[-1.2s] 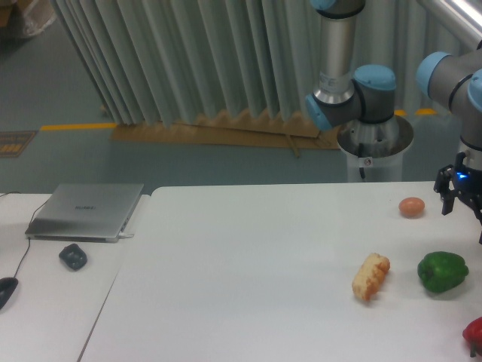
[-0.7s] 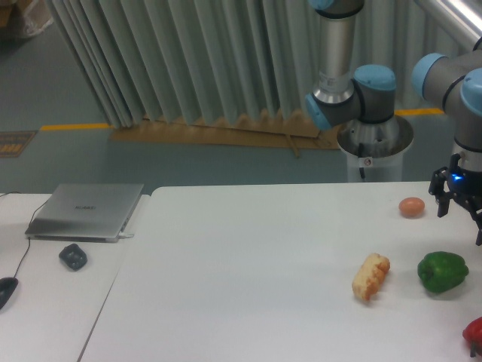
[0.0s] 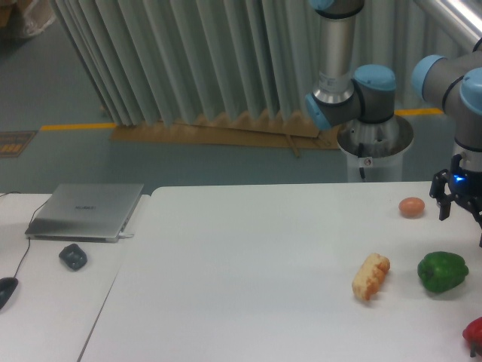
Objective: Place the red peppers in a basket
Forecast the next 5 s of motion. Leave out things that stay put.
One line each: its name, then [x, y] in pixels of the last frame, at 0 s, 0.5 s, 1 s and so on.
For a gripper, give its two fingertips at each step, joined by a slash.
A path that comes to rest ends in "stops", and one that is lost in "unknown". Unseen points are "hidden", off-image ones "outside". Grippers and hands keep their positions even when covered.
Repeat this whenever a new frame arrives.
black two-finger gripper: [442, 219]/[480, 246] [443, 219]/[480, 244] [445, 222]/[480, 241] [454, 240]/[480, 252] [469, 268]/[480, 275] [477, 285]/[480, 292] [478, 296]/[480, 303] [461, 308]/[480, 318] [458, 311]/[480, 321] [456, 315]/[480, 325] [455, 317]/[480, 327]

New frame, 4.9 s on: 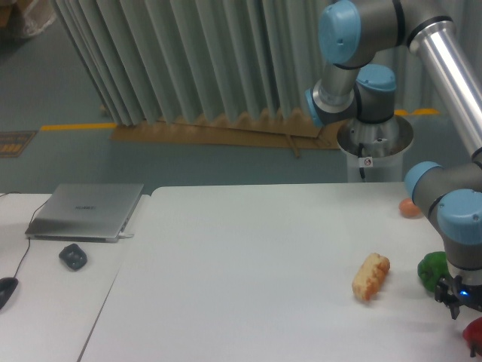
red bell pepper: [478, 336] [475, 329] [472, 322] [474, 297] [480, 266] hidden hidden hidden hidden hidden hidden
black two-finger gripper: [454, 318]/[480, 328] [457, 314]/[480, 324] [459, 311]/[480, 320] [465, 287]/[480, 295] [478, 257]/[480, 265] outside outside outside outside outside outside

